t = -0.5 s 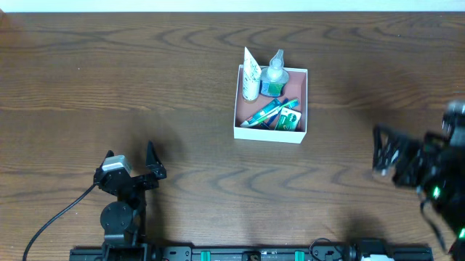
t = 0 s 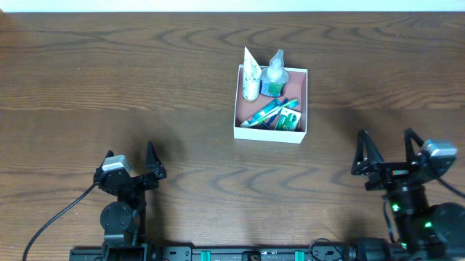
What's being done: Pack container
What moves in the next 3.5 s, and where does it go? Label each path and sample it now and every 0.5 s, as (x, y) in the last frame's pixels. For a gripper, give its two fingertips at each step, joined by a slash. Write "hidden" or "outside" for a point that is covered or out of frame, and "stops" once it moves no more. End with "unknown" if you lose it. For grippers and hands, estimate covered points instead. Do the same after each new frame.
robot's right gripper: (362, 129)/(406, 128) (357, 135)/(397, 139) (363, 134)/(408, 137) (348, 138)/(394, 135) (337, 147)/(378, 143) stops

